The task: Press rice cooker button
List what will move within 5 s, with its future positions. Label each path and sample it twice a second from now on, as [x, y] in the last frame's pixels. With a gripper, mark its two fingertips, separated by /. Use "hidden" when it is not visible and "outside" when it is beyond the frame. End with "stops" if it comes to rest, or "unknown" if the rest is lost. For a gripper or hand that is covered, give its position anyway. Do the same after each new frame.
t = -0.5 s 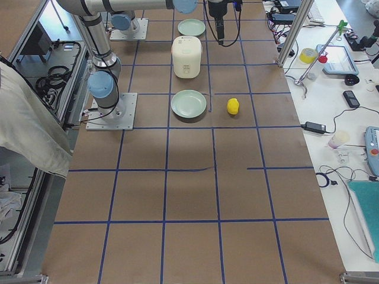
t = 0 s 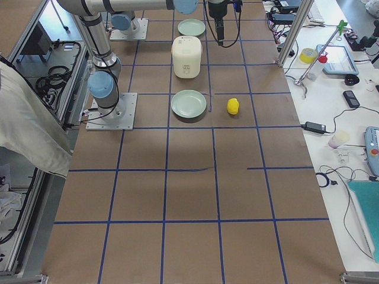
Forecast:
black robot gripper: [221, 46]/[221, 44] [220, 46]/[220, 45] [220, 47]/[220, 46] [220, 47]/[220, 46] [211, 48]/[211, 47] [200, 48]/[200, 47] [191, 50]/[191, 49] [189, 51]/[189, 50] [190, 52]/[190, 50] [191, 52]/[191, 51] [198, 50]/[198, 49]

